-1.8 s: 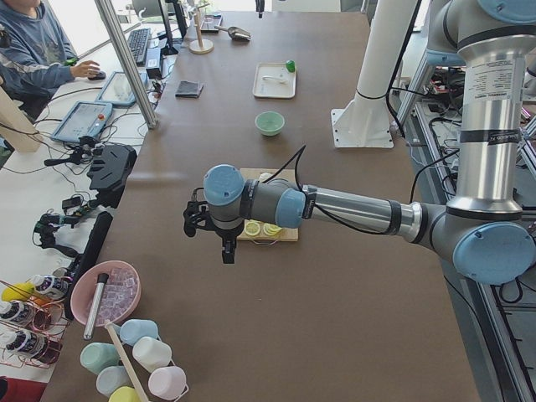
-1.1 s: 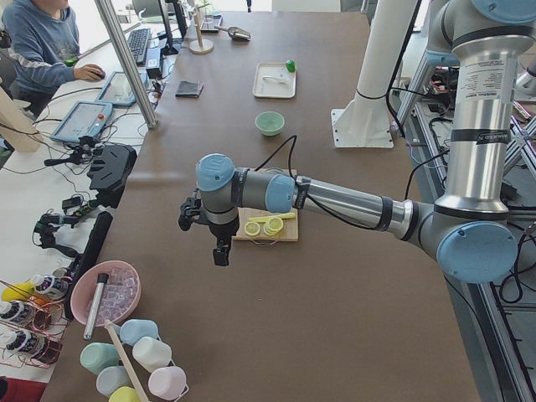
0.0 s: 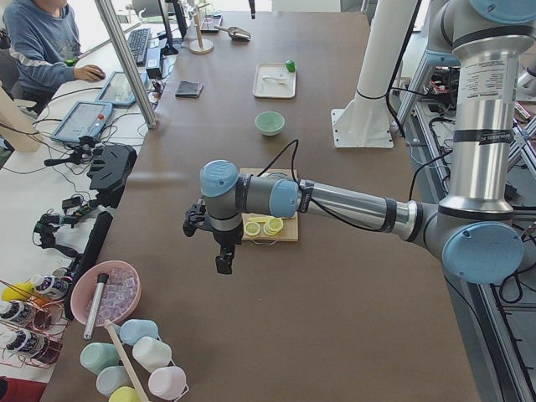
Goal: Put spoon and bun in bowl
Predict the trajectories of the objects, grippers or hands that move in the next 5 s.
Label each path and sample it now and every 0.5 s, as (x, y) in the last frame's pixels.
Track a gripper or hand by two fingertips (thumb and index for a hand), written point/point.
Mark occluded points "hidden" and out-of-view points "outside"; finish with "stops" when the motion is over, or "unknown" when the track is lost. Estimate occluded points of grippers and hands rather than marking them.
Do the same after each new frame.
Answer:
white spoon: (276, 80) (276, 80) (276, 80) (276, 80) (276, 80) (276, 80) (276, 81) (275, 88) (272, 104) (271, 113) hidden
robot's left gripper: (228, 272)/(237, 245) (233, 275)/(241, 248) (235, 278)/(242, 251) (234, 279)/(242, 251) (234, 276)/(240, 249) (234, 275)/(240, 248) (234, 275)/(240, 248) (233, 243)/(235, 218) (239, 202)/(238, 182) (246, 179)/(244, 162) (258, 173)/(256, 156)
robot's right gripper: (254, 20)/(252, 12) (252, 40)/(254, 33) (254, 74)/(260, 66) (259, 79)/(265, 72) (262, 81)/(267, 75) (267, 82)/(271, 77) (270, 81)/(271, 80) (267, 87)/(268, 86) (269, 104)/(271, 102) (266, 110)/(269, 109) (263, 110)/(265, 109)

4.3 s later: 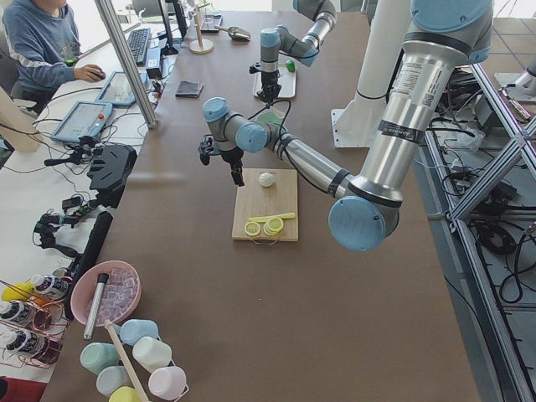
white bun: (266, 179) (266, 179) (266, 179) (266, 180) (266, 180) (265, 178) (262, 167) (269, 141) (274, 121) stops
hand on the left: (97, 77)/(104, 75) (97, 77)/(104, 75) (97, 77)/(104, 75) (97, 77)/(104, 75) (97, 77)/(104, 75) (97, 77)/(104, 75) (97, 77)/(104, 75) (97, 77)/(104, 75) (96, 76)/(103, 74) (92, 70)/(98, 69) (78, 60)/(85, 58)
robot's left gripper: (242, 185)/(241, 167) (253, 175)/(251, 158) (264, 175)/(263, 159) (272, 183)/(271, 168) (273, 190)/(272, 176) (272, 185)/(272, 180) (269, 170)/(268, 168) (277, 137)/(277, 136) (283, 117)/(282, 116) (287, 120)/(282, 111) (281, 142)/(278, 127)
robot's right gripper: (268, 109)/(271, 108) (264, 110)/(267, 109) (257, 108)/(265, 105) (247, 95)/(261, 90) (247, 94)/(261, 89) (247, 94)/(261, 88) (247, 89)/(260, 84) (246, 70)/(257, 65) (244, 60)/(255, 55) (244, 58)/(255, 53) (243, 53)/(253, 48)

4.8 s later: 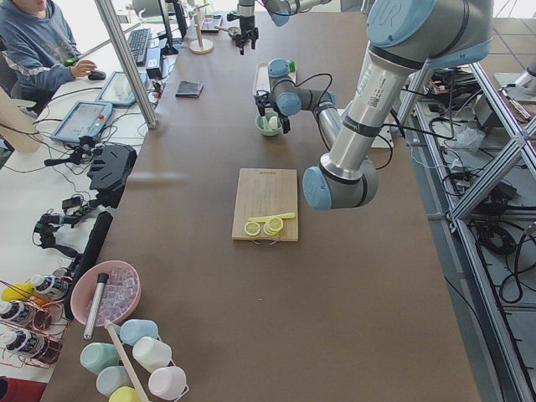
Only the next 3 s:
hand on the left: (89, 66)/(95, 66) (55, 45)/(61, 41) (22, 25)/(27, 16) (29, 33)/(34, 27) (48, 49)/(52, 48) (66, 65)/(70, 68) (70, 69)/(75, 74)
hand on the right: outside outside (91, 23)/(97, 22) (103, 25)/(109, 23) (118, 27)/(125, 25) (133, 30)/(141, 27) (137, 30)/(145, 28)
robot's left gripper: (285, 133)/(281, 118) (267, 161)/(267, 145) (250, 191)/(256, 173) (242, 217)/(251, 197) (240, 243)/(250, 221) (245, 265)/(256, 241) (247, 273)/(257, 247)
robot's right gripper: (243, 56)/(253, 50) (246, 46)/(254, 39) (252, 31)/(256, 25) (252, 23)/(255, 16) (251, 16)/(255, 9) stops

